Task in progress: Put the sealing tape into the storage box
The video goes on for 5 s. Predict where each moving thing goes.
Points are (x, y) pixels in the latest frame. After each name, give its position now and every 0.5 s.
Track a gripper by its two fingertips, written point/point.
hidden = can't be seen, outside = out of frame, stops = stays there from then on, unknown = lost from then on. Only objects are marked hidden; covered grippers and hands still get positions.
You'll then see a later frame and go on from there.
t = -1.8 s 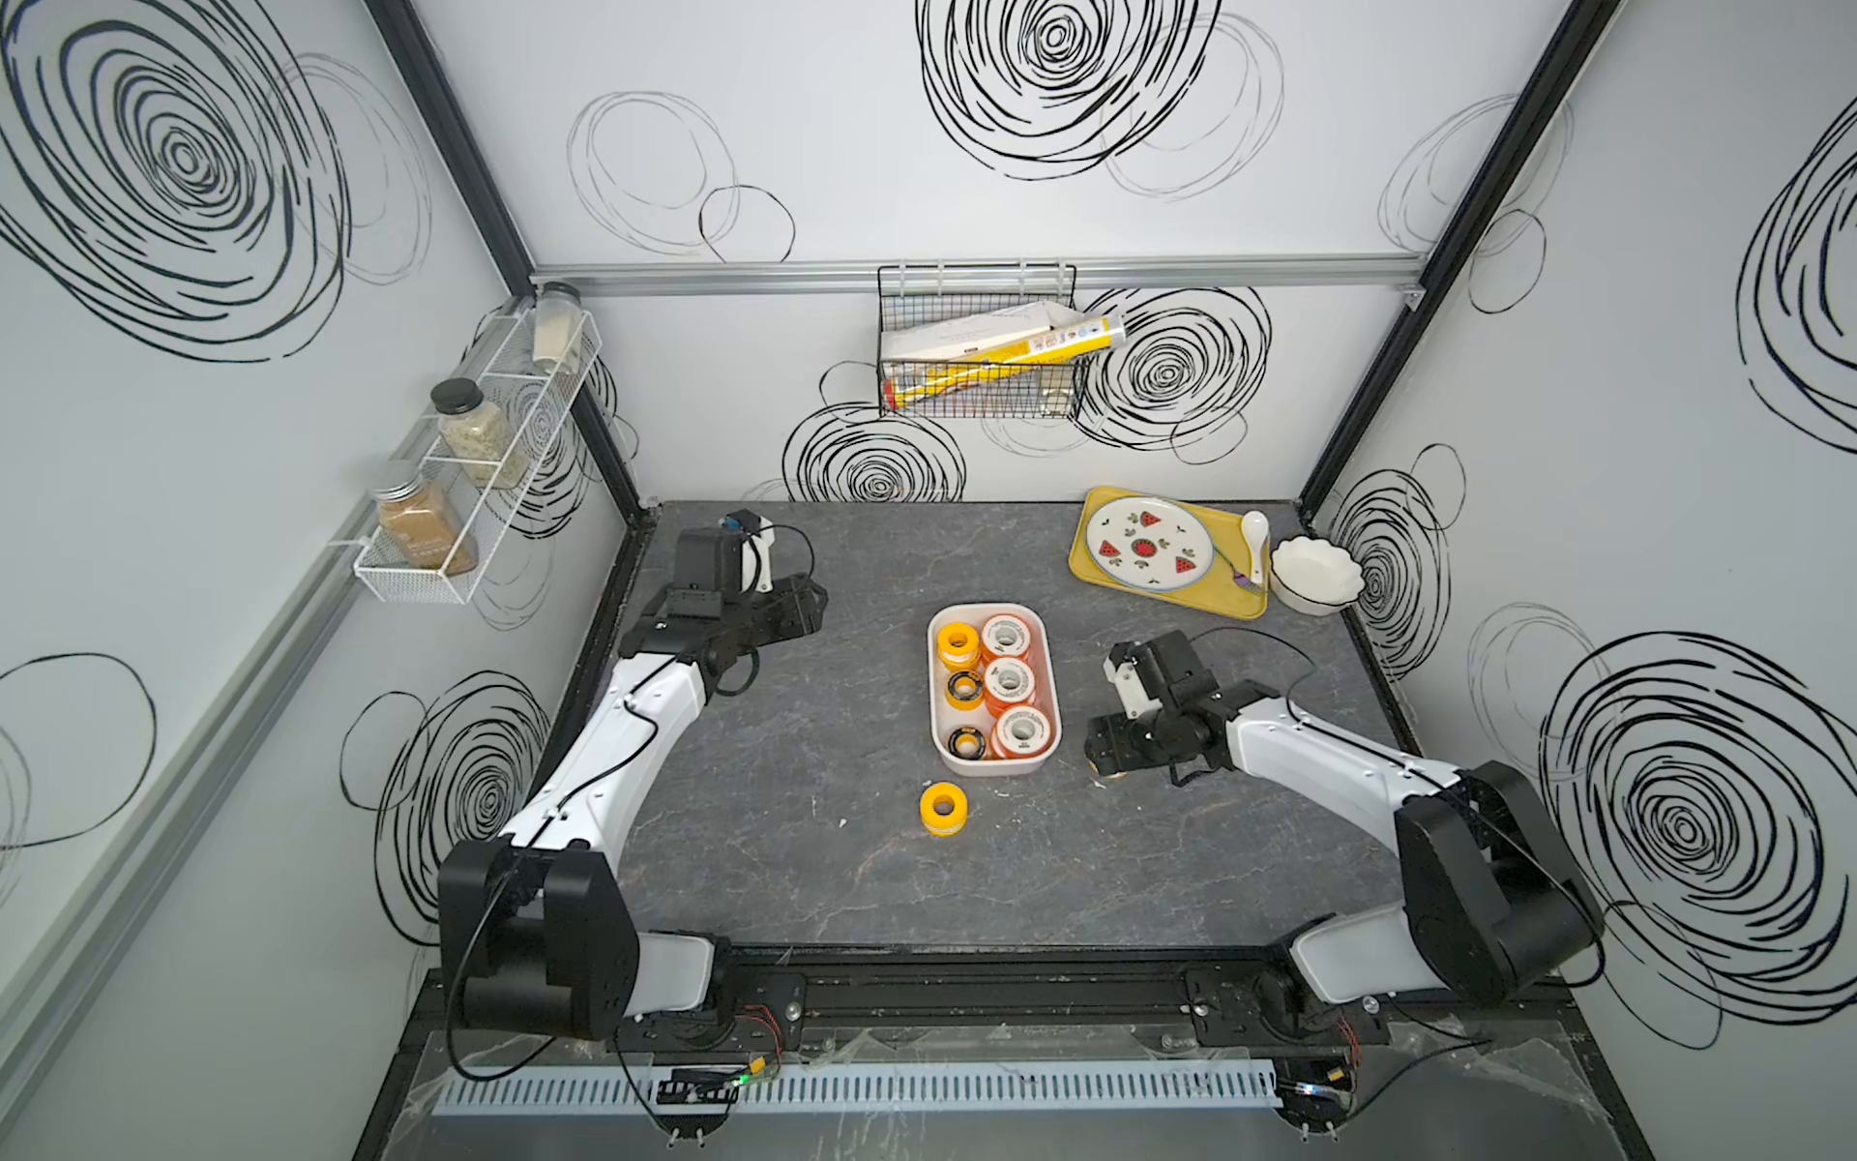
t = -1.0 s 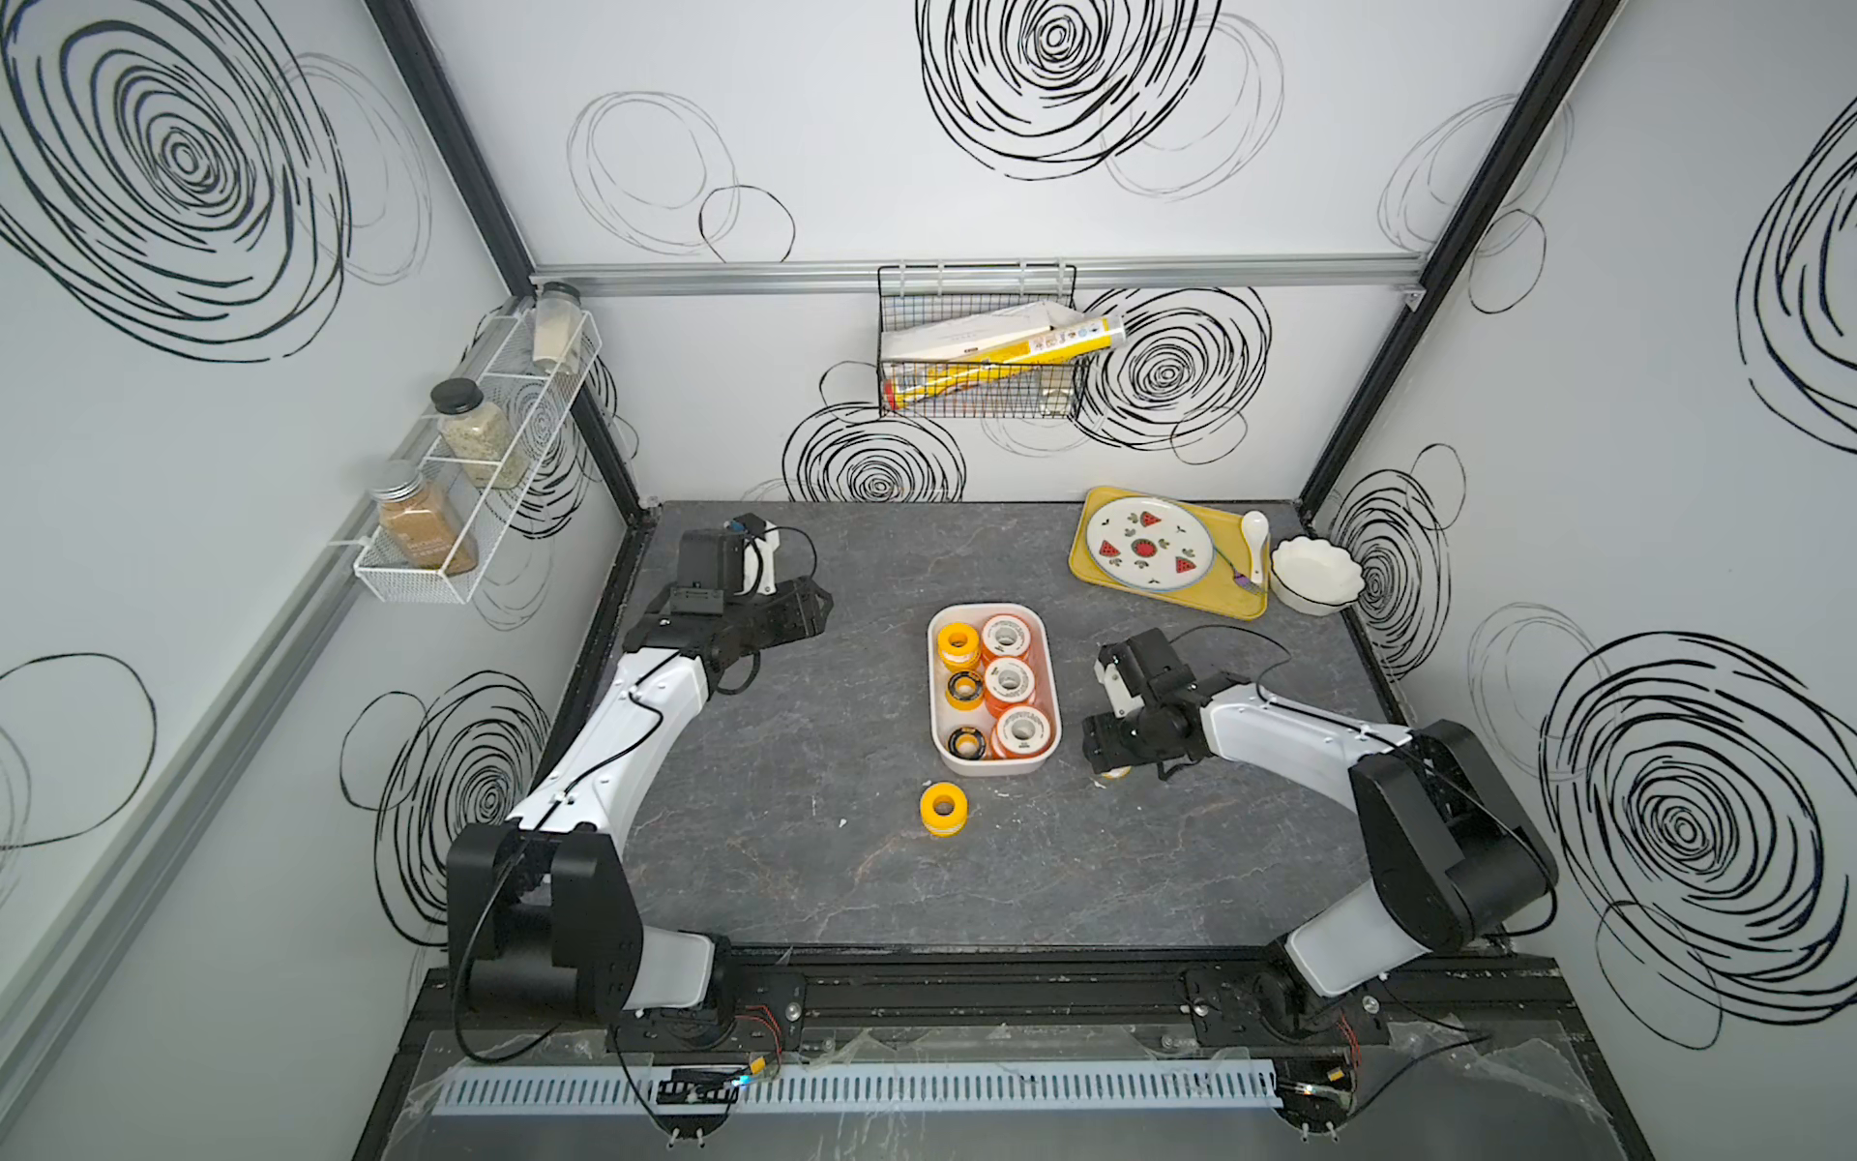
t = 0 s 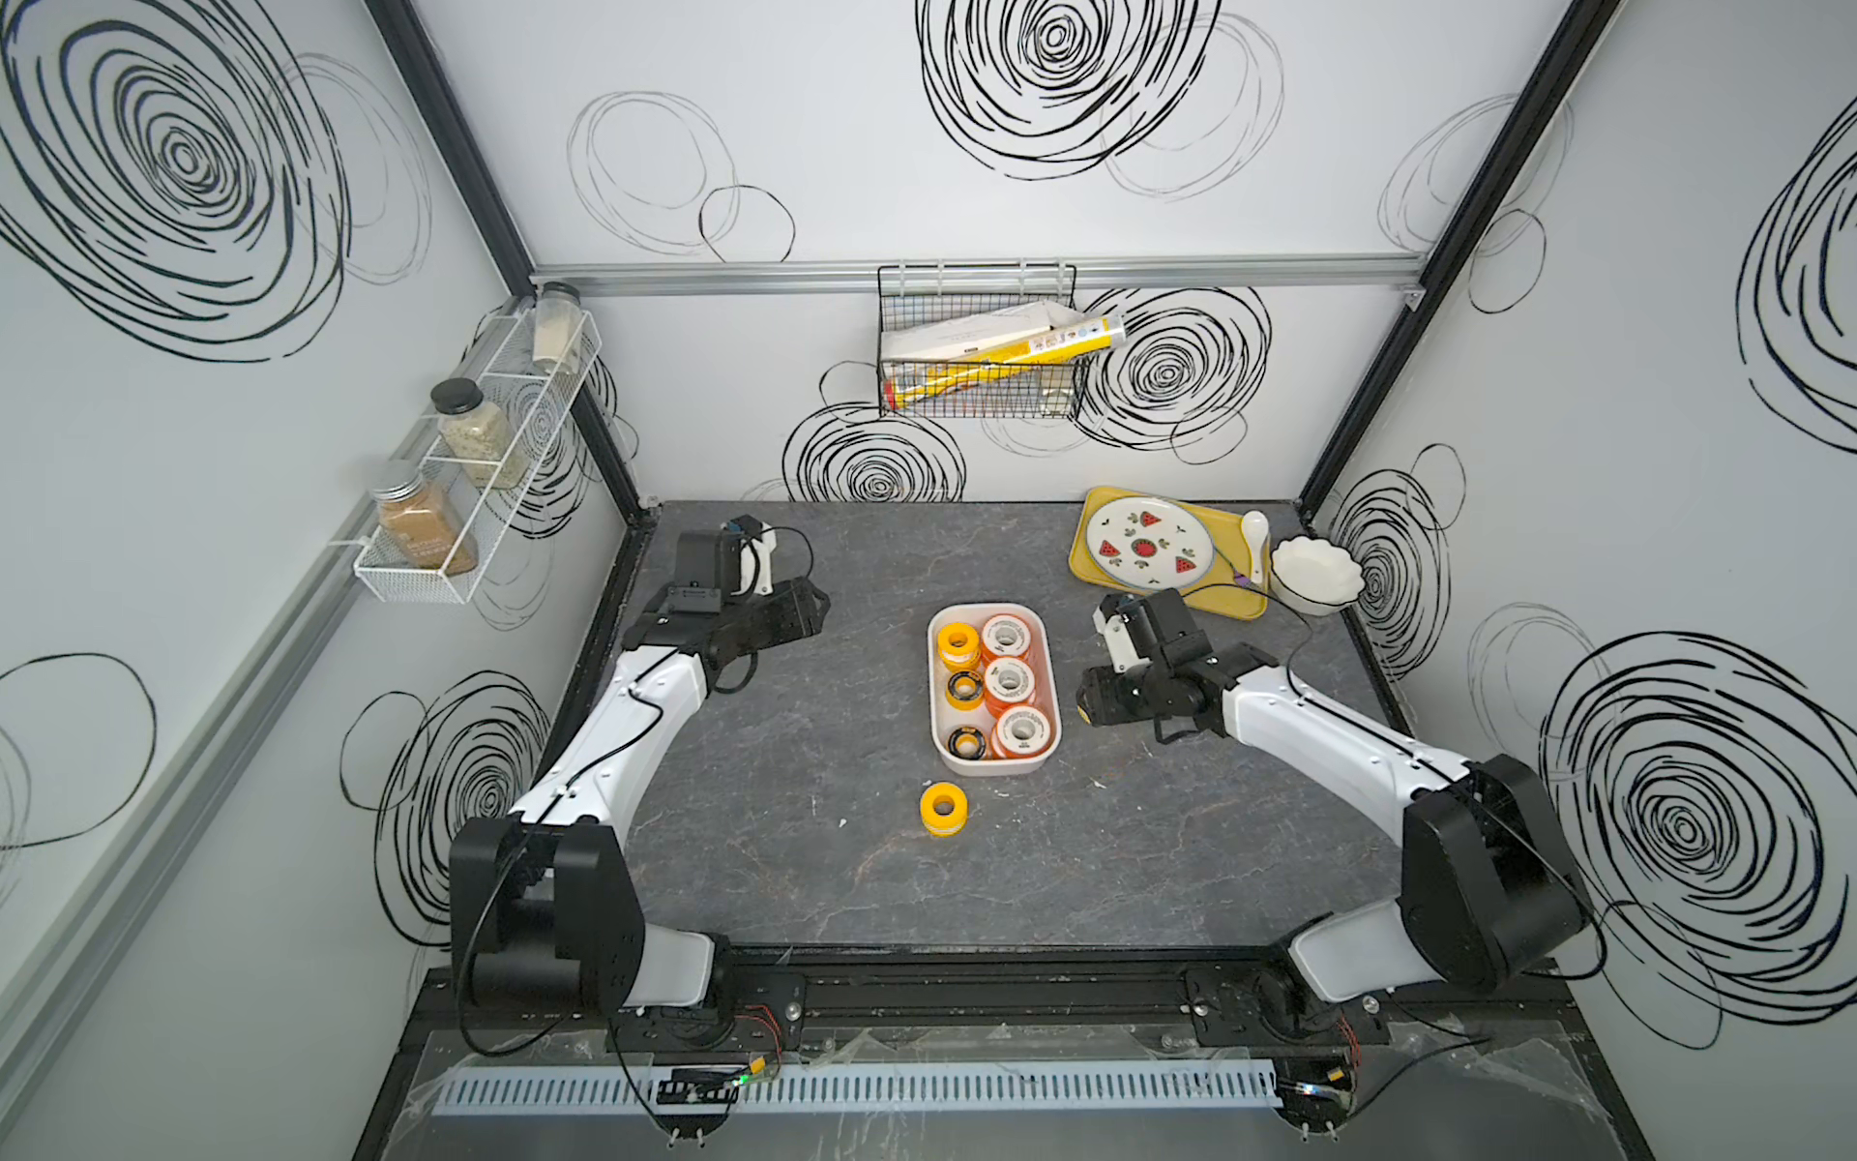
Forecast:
yellow tape roll: (1094, 705) (1045, 668) (984, 670) (955, 676) (961, 678) stops
robot's right gripper: (1079, 700)/(1115, 695) (1029, 658)/(1060, 653) (975, 660)/(1002, 654) (938, 668)/(967, 659) (945, 668)/(975, 658) stops

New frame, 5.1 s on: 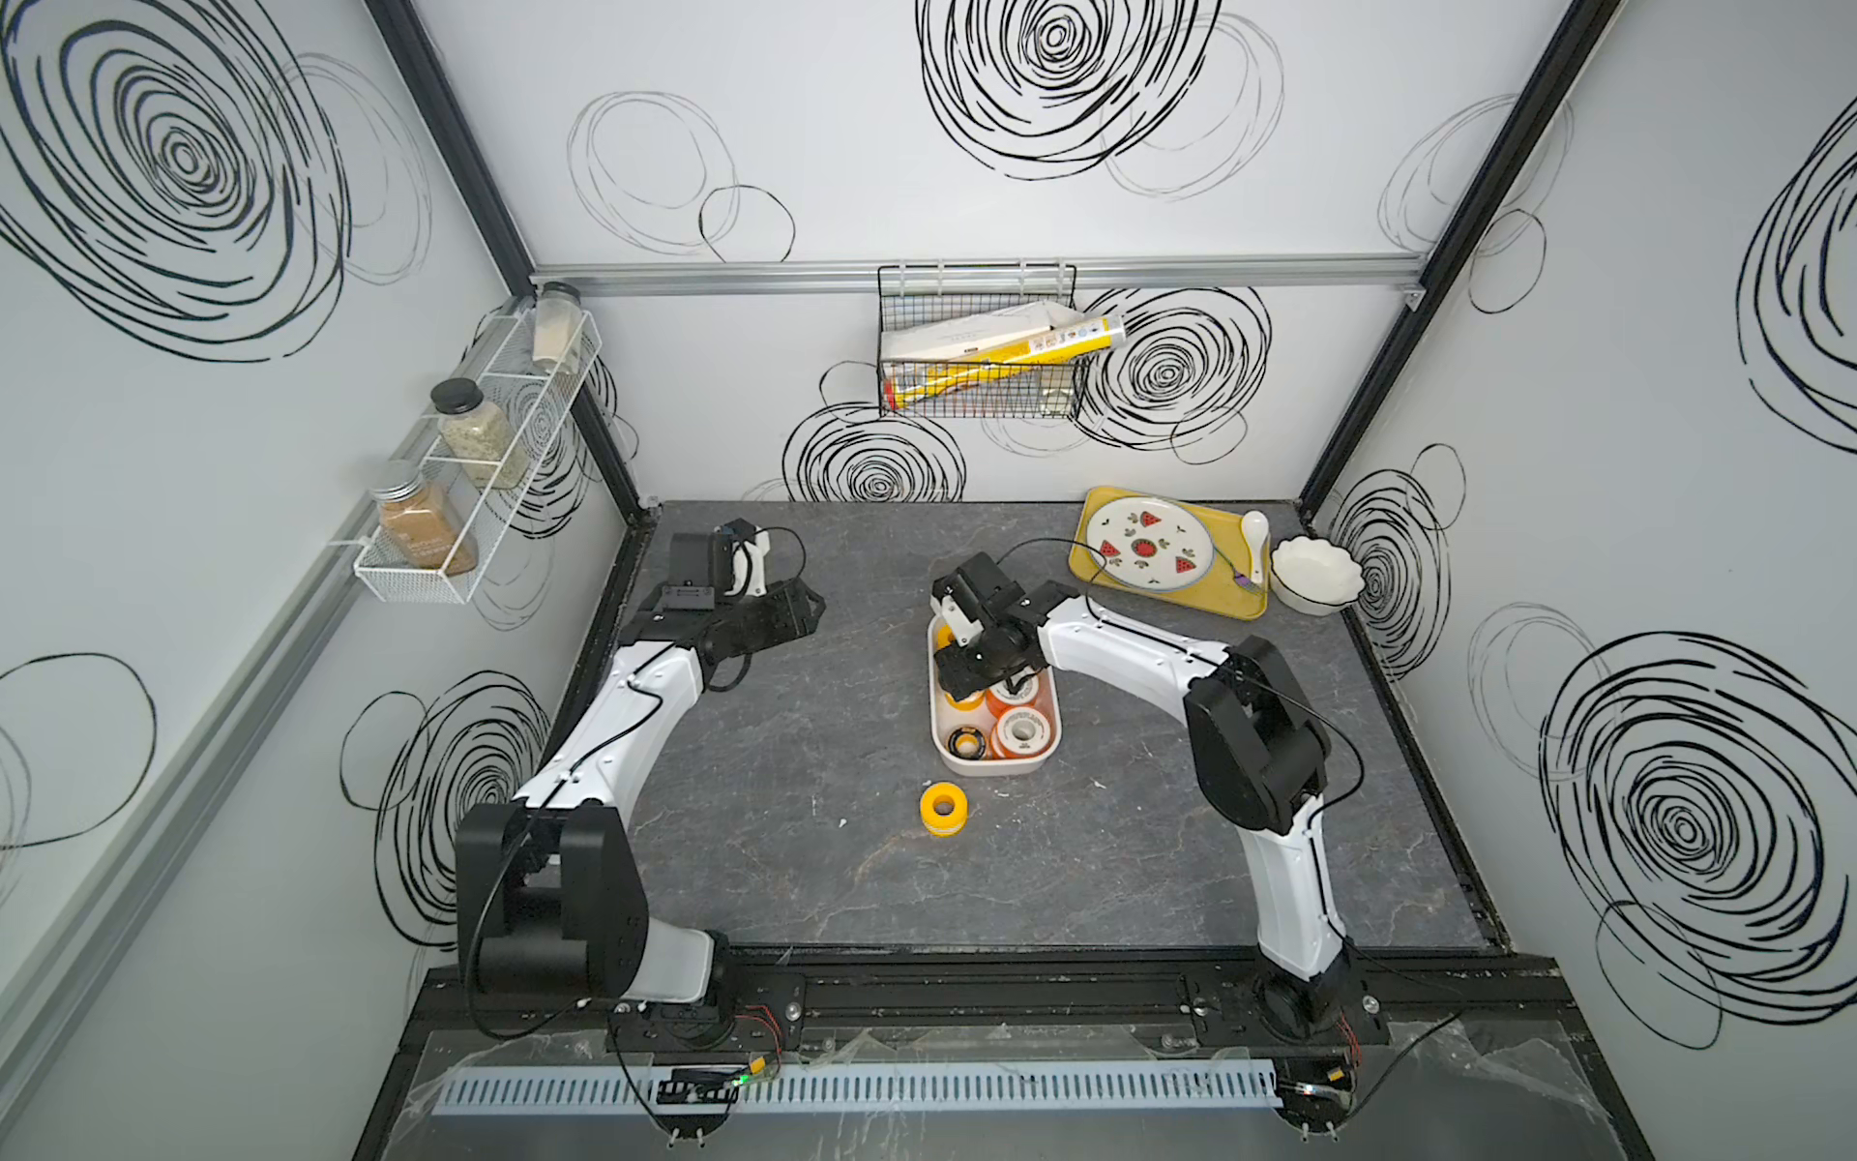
robot's right gripper: (943, 684)/(976, 668) (940, 684)/(980, 665) (945, 671)/(978, 655) (960, 697)/(970, 691) (957, 716)/(963, 712) (957, 716)/(963, 713) (964, 705)/(971, 701) (959, 680)/(965, 677) (956, 680)/(966, 675) (962, 699)/(970, 694) (958, 711)/(966, 706)

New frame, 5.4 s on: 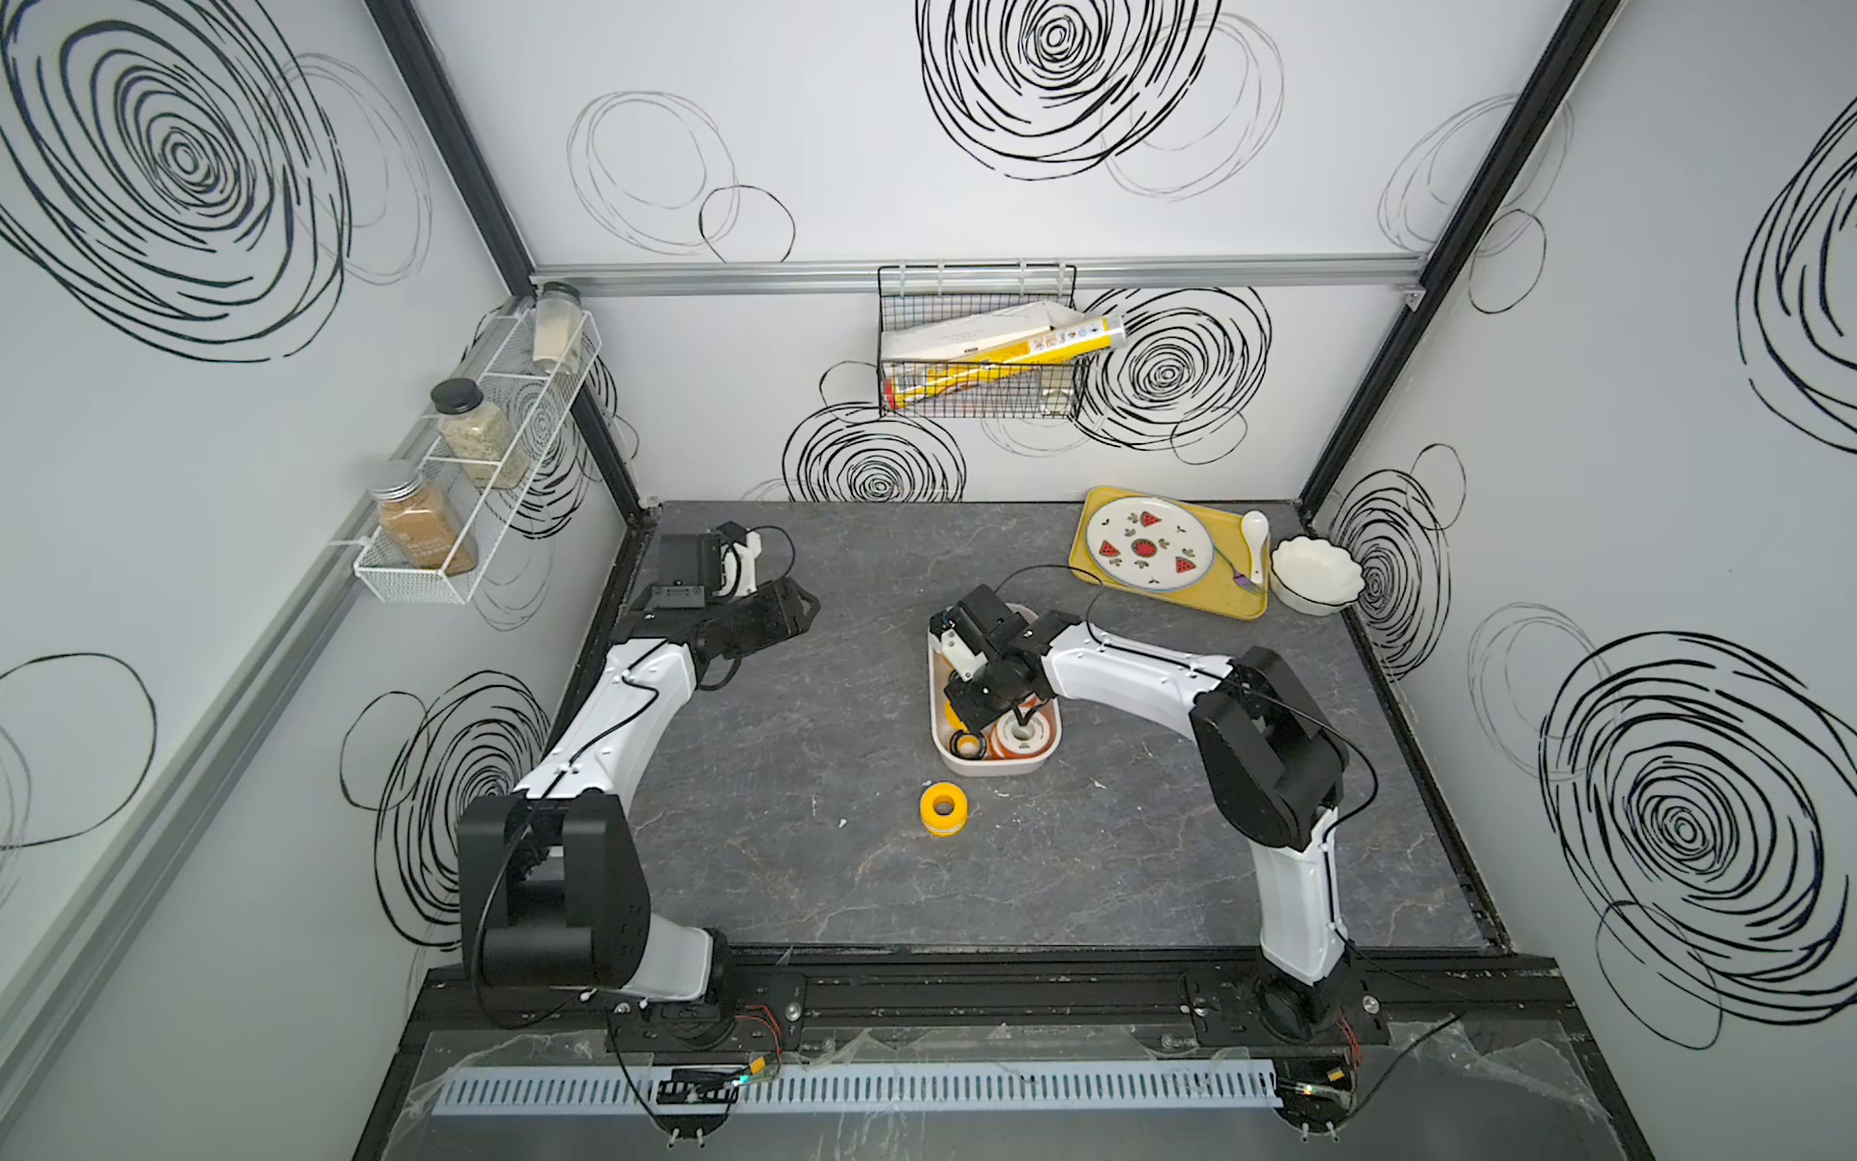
robot's left gripper: (785, 619)/(818, 605) (784, 619)/(816, 605) (781, 620)/(814, 605) (780, 620)/(812, 605) (779, 620)/(811, 605) (801, 630)/(836, 618) (878, 680)/(928, 684) (908, 758)/(975, 782) (913, 790)/(976, 816) stops
robot's right gripper: (961, 712)/(969, 707) (961, 693)/(968, 689) (957, 681)/(965, 677) (962, 669)/(971, 665) (959, 663)/(974, 656) (1020, 628)/(1036, 624) (1082, 676)/(1098, 675) (1079, 693)/(1096, 692) (1076, 694)/(1093, 693) (1073, 692)/(1090, 690) (1058, 695)/(1076, 693)

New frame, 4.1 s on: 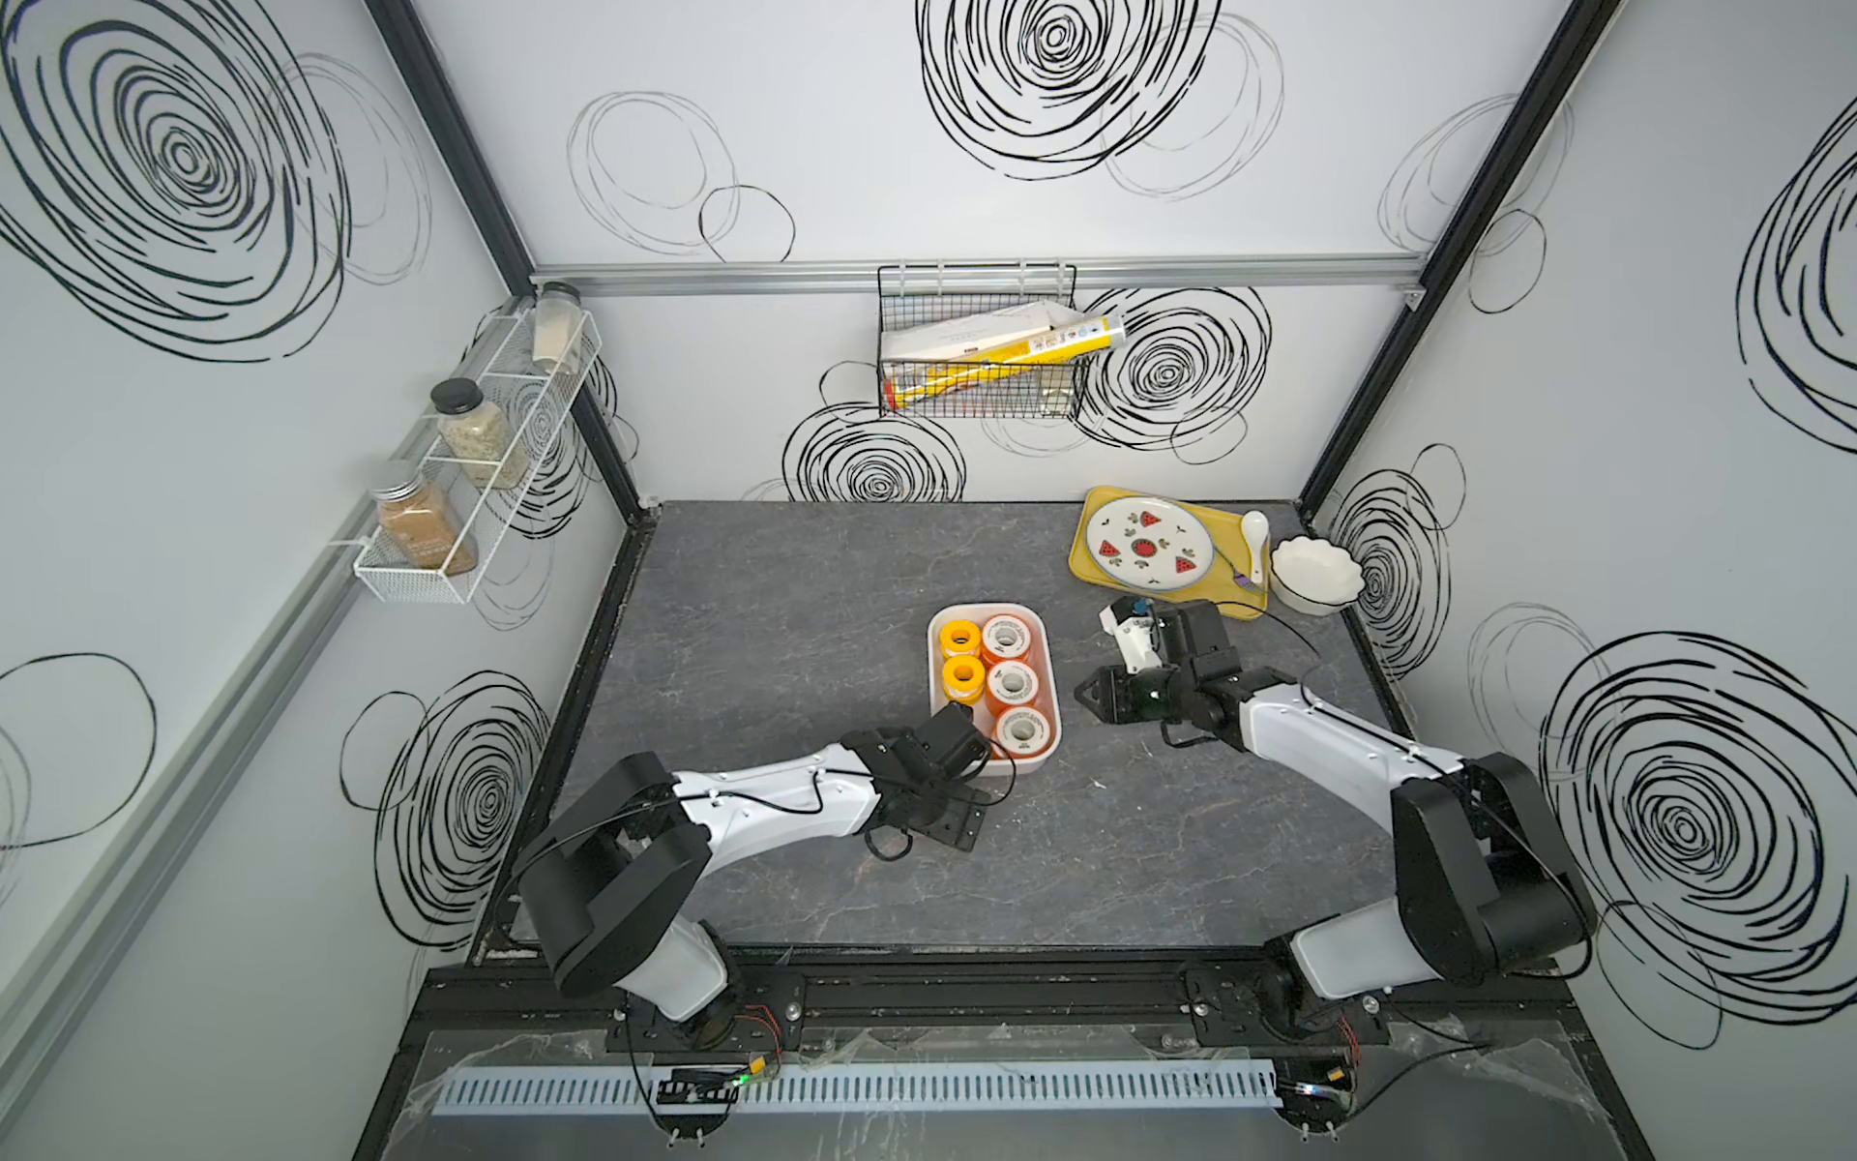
robot's left gripper: (912, 795)/(973, 819) (917, 796)/(968, 816) (920, 793)/(962, 809) (914, 769)/(958, 784) (919, 718)/(964, 729) (939, 717)/(982, 729) (947, 717)/(988, 730) (949, 716)/(991, 729) (945, 710)/(993, 725) (938, 696)/(989, 712) (880, 662)/(936, 671)
robot's right gripper: (1075, 694)/(1092, 693) (1072, 693)/(1089, 691) (1055, 691)/(1072, 689) (1042, 685)/(1056, 684) (1041, 690)/(1050, 690) (1040, 691)/(1050, 691) (1040, 692)/(1049, 692) (1039, 693)/(1049, 693) (1039, 694)/(1048, 693) (1037, 693)/(1053, 693) (1072, 653)/(1105, 649)

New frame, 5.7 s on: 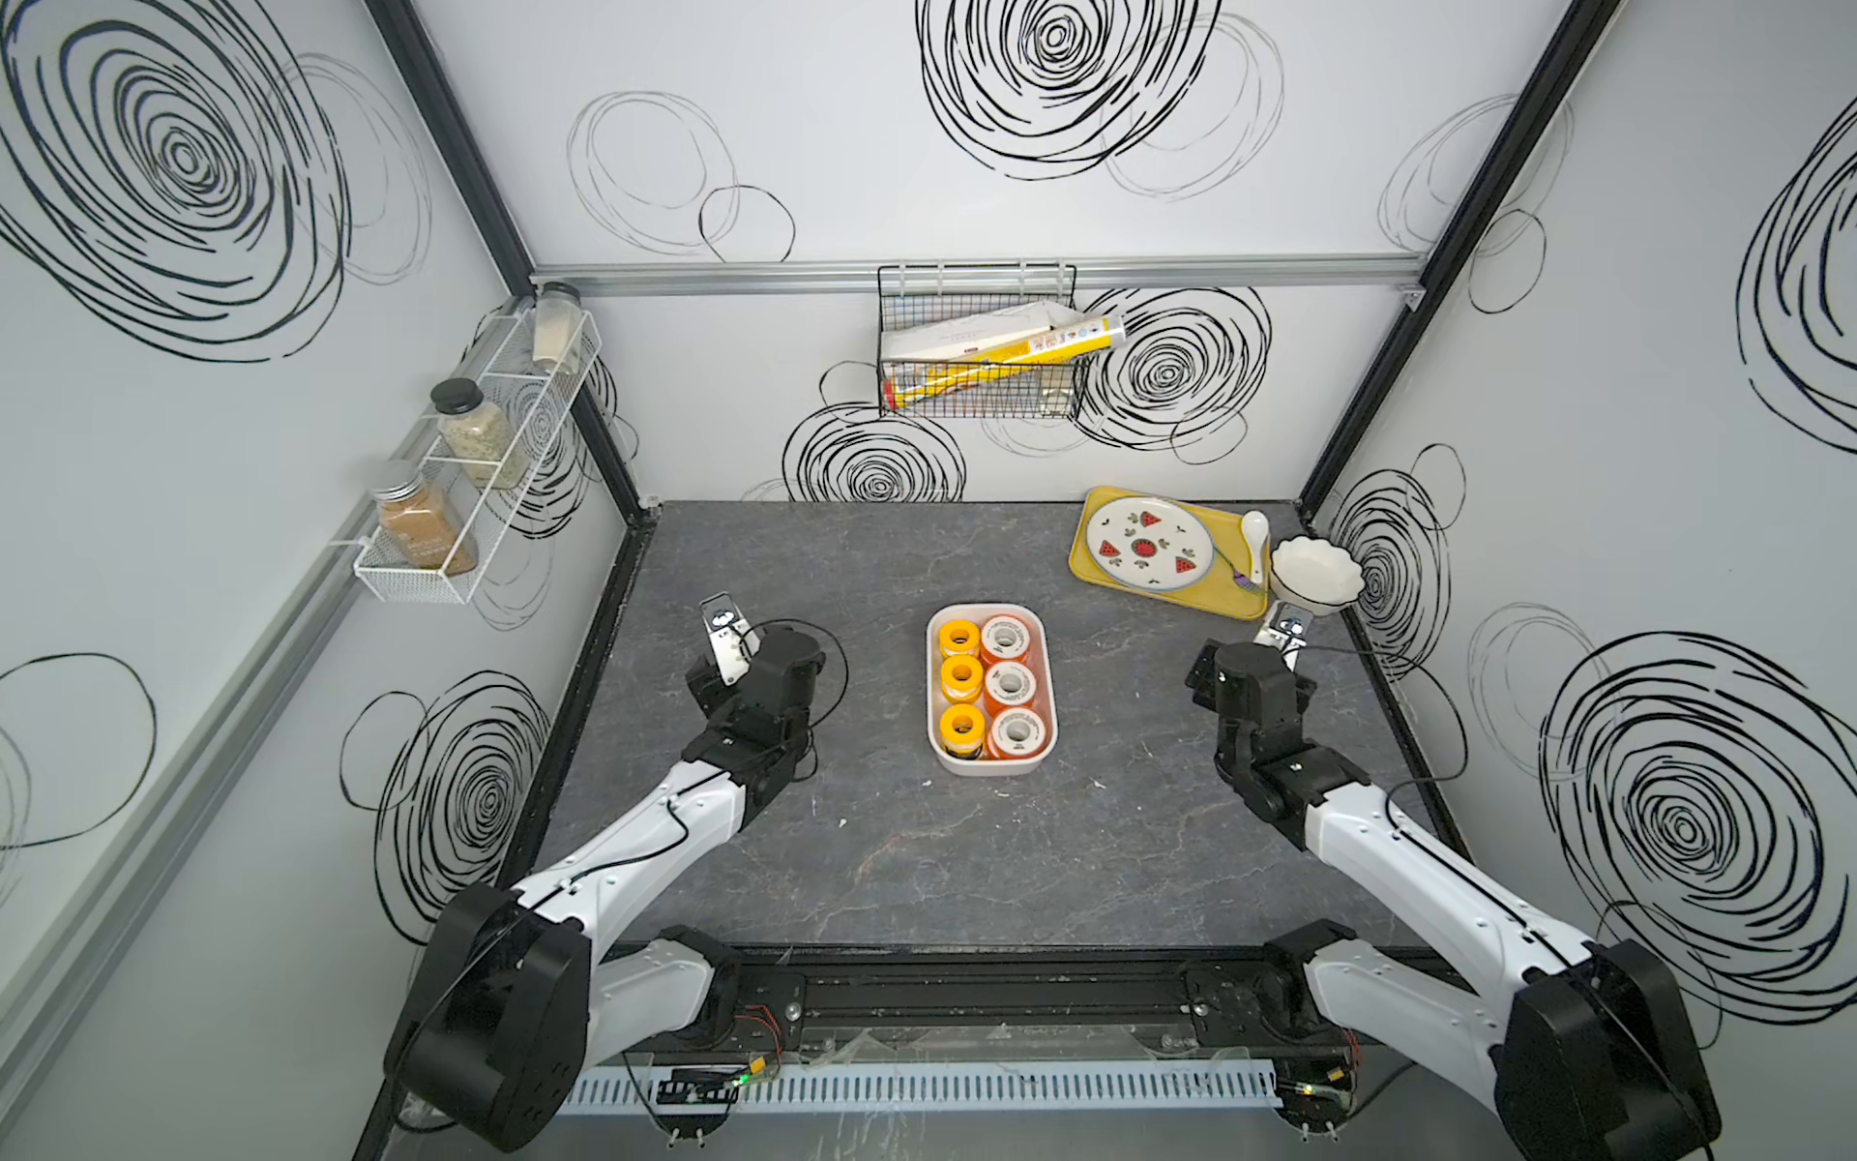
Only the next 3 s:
robot's left gripper: (704, 659)/(763, 629) (649, 669)/(718, 627) (682, 660)/(754, 637) (708, 651)/(779, 641) (724, 658)/(792, 655) stops
robot's right gripper: (1218, 641)/(1279, 667) (1265, 648)/(1342, 689) (1236, 653)/(1314, 676) (1196, 659)/(1271, 663) (1185, 656)/(1259, 654) (1184, 667)/(1259, 664) (1197, 656)/(1271, 659)

